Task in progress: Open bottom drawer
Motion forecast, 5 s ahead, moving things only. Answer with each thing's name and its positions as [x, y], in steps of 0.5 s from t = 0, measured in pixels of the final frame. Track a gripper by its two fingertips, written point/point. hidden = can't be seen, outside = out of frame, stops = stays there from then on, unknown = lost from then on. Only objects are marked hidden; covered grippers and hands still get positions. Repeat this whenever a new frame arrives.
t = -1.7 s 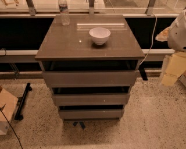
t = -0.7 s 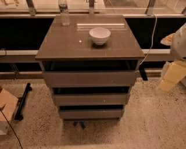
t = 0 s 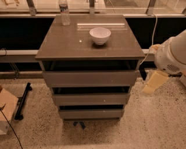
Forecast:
robot gripper with yellow fingers: [144, 94]/[150, 49] [141, 94]/[144, 53] [136, 96]/[140, 58] [129, 101]/[136, 63] [122, 105]/[133, 70] [117, 110]/[129, 77] [115, 113]/[127, 81] [113, 116]/[126, 84] [111, 120]/[125, 91] [110, 121]/[125, 96] [108, 123]/[124, 99]

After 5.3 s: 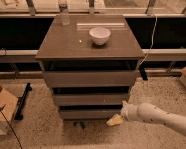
robot gripper with yellow fingers: [108, 124]/[123, 102] [106, 125]/[122, 103] [104, 126]/[120, 105] [102, 126]/[117, 107] [101, 124]/[116, 107] [100, 122]/[115, 107] [101, 117]/[115, 107] [101, 117]/[114, 107] [99, 116]/[112, 107] [98, 116]/[111, 108] [101, 116]/[109, 110]

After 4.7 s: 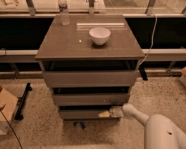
grey drawer: [91, 113] [91, 115] [91, 115] [91, 115] [91, 116] [91, 116] [91, 116] [91, 116] [91, 116] [91, 118] [91, 120]
robot gripper with yellow fingers: [99, 116]/[110, 108] [103, 116]/[108, 111] [103, 117]/[108, 112] [100, 118]/[108, 111] [99, 120]/[109, 111] [99, 122]/[110, 112] [99, 126]/[109, 113] [101, 128]/[108, 115] [103, 128]/[106, 118] [105, 126]/[107, 121] [103, 130]/[108, 120]

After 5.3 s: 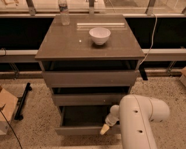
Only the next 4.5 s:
grey drawer: [91, 120] [91, 120] [91, 120] [91, 121] [92, 124] [92, 125] stops
robot gripper with yellow fingers: [101, 134]/[108, 119] [102, 136]/[108, 119] [104, 141]/[108, 120] [106, 143]/[108, 123] [107, 145]/[107, 130] [107, 146]/[107, 129] [108, 148]/[108, 126] [108, 148]/[108, 126] [108, 148]/[108, 130] [108, 147]/[108, 135]

